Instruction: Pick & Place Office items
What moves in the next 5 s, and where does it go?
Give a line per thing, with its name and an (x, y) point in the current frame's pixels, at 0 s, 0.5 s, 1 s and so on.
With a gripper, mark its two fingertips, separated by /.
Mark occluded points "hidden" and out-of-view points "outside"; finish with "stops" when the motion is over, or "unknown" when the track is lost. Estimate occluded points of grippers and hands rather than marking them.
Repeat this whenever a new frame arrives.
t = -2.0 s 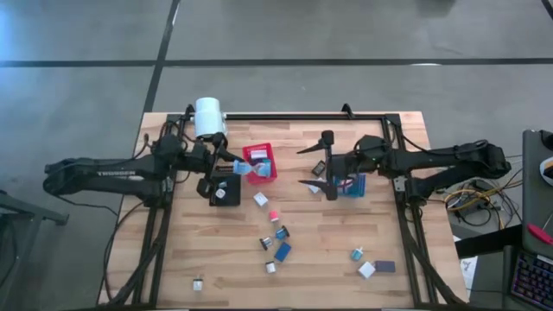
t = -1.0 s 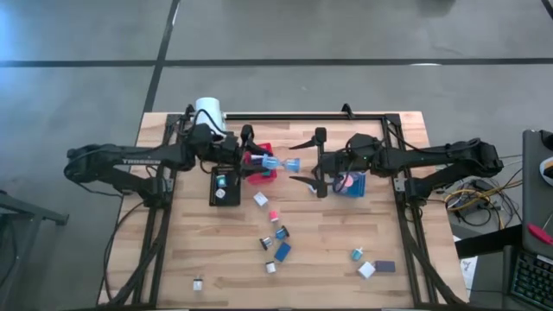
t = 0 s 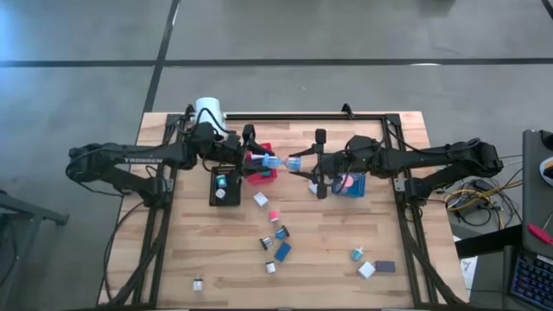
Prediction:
light blue sand timer: (282, 162) (294, 158) (325, 160) (349, 164) (352, 167) (356, 171) (356, 179) (357, 182) stops
robot's left gripper: (274, 158)/(271, 171) (262, 160)/(253, 185) (237, 170)/(233, 186) (228, 181)/(228, 182) stops
robot's right gripper: (290, 169)/(290, 156) (299, 166)/(299, 153) (329, 168)/(330, 156) (355, 181)/(359, 171) (367, 191)/(371, 181) (360, 191)/(365, 182) (356, 194)/(360, 185) (358, 194)/(362, 185) (356, 195)/(360, 186) stops

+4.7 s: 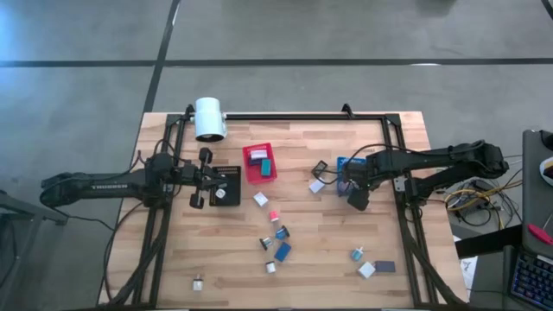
robot's left gripper: (228, 181)/(228, 182) (229, 181)/(228, 182) (229, 181)/(228, 182) (229, 180)/(229, 182) (242, 181)/(242, 182) (255, 183)/(254, 187) (269, 191)/(258, 205) (268, 194)/(254, 207) (268, 198)/(253, 208) (264, 201)/(257, 206) (267, 197)/(260, 204)
robot's right gripper: (355, 195)/(360, 184) (350, 189)/(355, 177) (340, 178)/(341, 166) (345, 188)/(345, 187) (349, 191)/(349, 191) stops

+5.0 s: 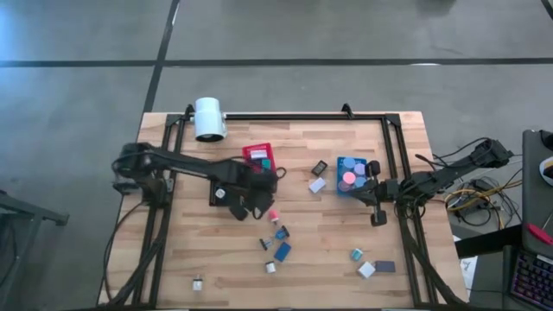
robot's left gripper: (267, 197)/(260, 204) (251, 185)/(247, 195) (231, 171)/(232, 181) (232, 175)/(234, 184) (231, 177)/(233, 185) (231, 178)/(234, 188) (234, 172)/(237, 188) (255, 175)/(251, 194) (250, 187)/(250, 187) (233, 184)/(233, 184) (232, 186)/(232, 187)
robot's right gripper: (348, 193)/(348, 193) (348, 193)/(348, 193) (348, 193)/(348, 193) (346, 194)/(346, 194) (346, 194)/(346, 194) (346, 194)/(346, 194) (346, 194)/(346, 194) (346, 194)/(346, 194) (346, 194)/(346, 194) (346, 189)/(346, 189) (332, 183)/(332, 182)

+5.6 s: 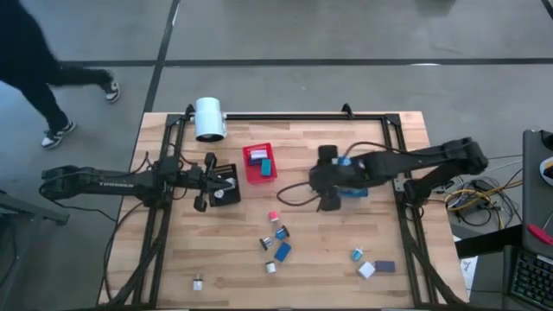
white eraser: hidden hidden hidden hidden hidden hidden (326, 172) (339, 175) (330, 174) (305, 167) (280, 160)
robot's right gripper: (311, 185)/(310, 172) (310, 197)/(304, 184) (317, 196)/(309, 184) (319, 196)/(313, 186) (313, 193)/(309, 186) (298, 185)/(295, 177) (329, 177)/(328, 168) (338, 180)/(337, 172) (337, 182)/(336, 174) (329, 174)/(329, 166) (279, 165)/(280, 157)

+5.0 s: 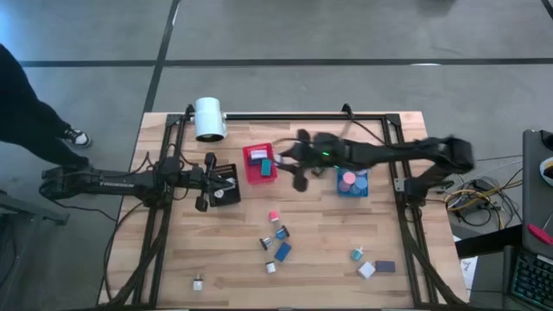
white eraser: (278, 160) (257, 160) (256, 166) (258, 169) (261, 172) stops
robot's left gripper: (233, 185)/(233, 186) (233, 185)/(233, 186) (233, 186)/(233, 186) (233, 186)/(233, 186) (233, 186)/(233, 187) (233, 186)/(233, 187) (233, 187)/(233, 188) (234, 183)/(234, 184) (249, 187)/(248, 188) (276, 202)/(270, 214) (278, 214)/(266, 226)
robot's right gripper: (276, 164)/(277, 156) (255, 166)/(256, 159) (257, 170)/(258, 163) (258, 170)/(260, 157) (276, 156)/(277, 146) (325, 164)/(325, 164) (337, 175)/(337, 175) (343, 175)/(343, 175) stops

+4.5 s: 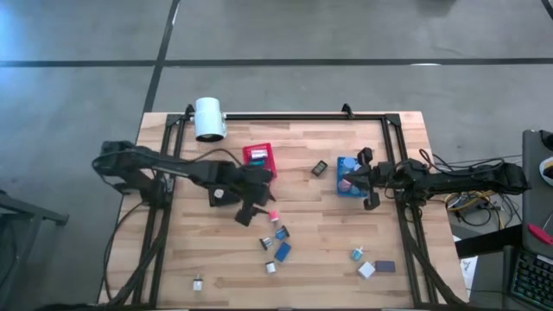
pink stamp: (274, 217) (274, 217) hidden hidden hidden (257, 203) (225, 180) (217, 176) (220, 173) (222, 176) (223, 177)
robot's left gripper: (275, 201)/(269, 213) (278, 214)/(266, 225) (281, 214)/(268, 224) (281, 215)/(271, 222) (276, 216)/(270, 221) (261, 202)/(257, 210) (226, 177)/(226, 185) (220, 172)/(221, 180) (220, 166)/(223, 173) (223, 173)/(226, 180) (223, 173)/(227, 182)

